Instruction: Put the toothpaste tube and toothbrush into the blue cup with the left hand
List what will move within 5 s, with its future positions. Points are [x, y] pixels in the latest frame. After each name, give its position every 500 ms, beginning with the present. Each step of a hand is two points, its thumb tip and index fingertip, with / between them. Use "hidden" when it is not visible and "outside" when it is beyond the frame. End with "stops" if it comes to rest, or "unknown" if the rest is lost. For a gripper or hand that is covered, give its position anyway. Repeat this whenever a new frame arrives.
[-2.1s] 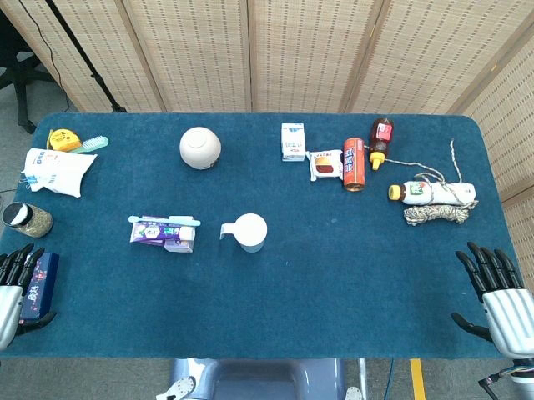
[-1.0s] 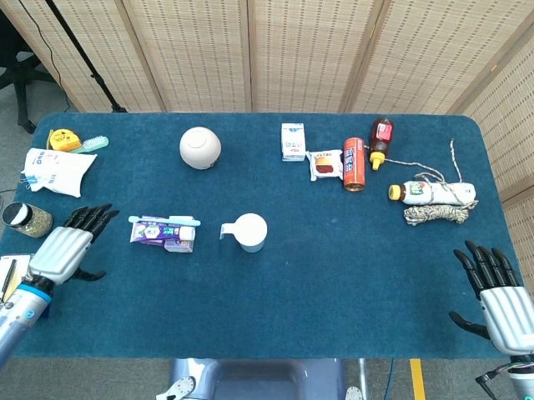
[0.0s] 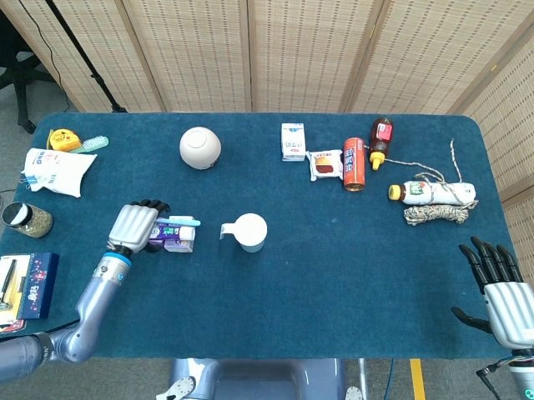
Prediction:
purple toothpaste tube: [163, 233] [164, 232] [162, 230] [159, 228] [156, 227] [173, 225] [214, 227] [245, 226] [253, 227] stops
left robot hand: [159, 248]/[170, 210] [166, 243]/[173, 218] [167, 238]/[171, 221] [163, 236]/[165, 220] [160, 233]/[163, 217] [177, 233]/[179, 216] [221, 237]/[223, 217] [252, 235]/[252, 215] [259, 235]/[259, 215] [261, 236]/[263, 205] [234, 229]/[237, 195]

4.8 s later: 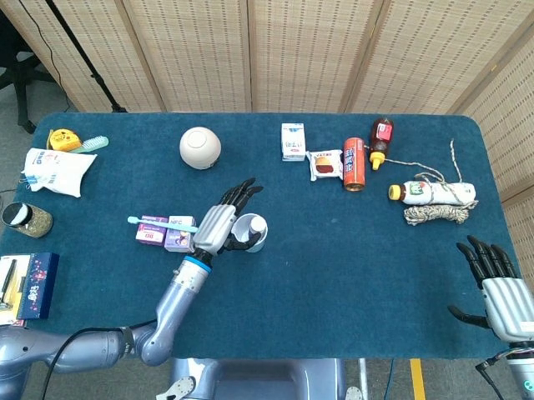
purple toothpaste tube: [255, 230] [249, 229] [244, 228] stops
light blue toothbrush: [164, 224] [164, 224] [164, 224] [164, 224] [164, 224] [163, 225] [164, 223] [166, 219] [169, 214] [174, 211] [179, 210]
left robot hand: [260, 234]/[263, 188] [195, 222]/[197, 206] [176, 228]/[179, 219] [178, 231]/[184, 218] [181, 233]/[186, 221] [182, 233]/[186, 223] [183, 232]/[187, 223] [180, 229]/[183, 220] [175, 225]/[179, 217] [173, 221]/[176, 214] [171, 217]/[174, 210]

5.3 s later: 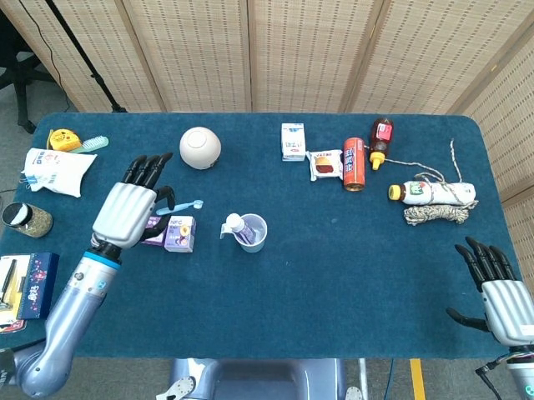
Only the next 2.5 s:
light blue toothbrush: [179, 208] [200, 216] [225, 233] [234, 236] [240, 237] [244, 241]
left robot hand: [169, 216]/[172, 208] [186, 226]/[189, 219] [212, 241]/[216, 234] [225, 242]/[228, 236] [232, 241]/[236, 230] [232, 238]/[248, 190]

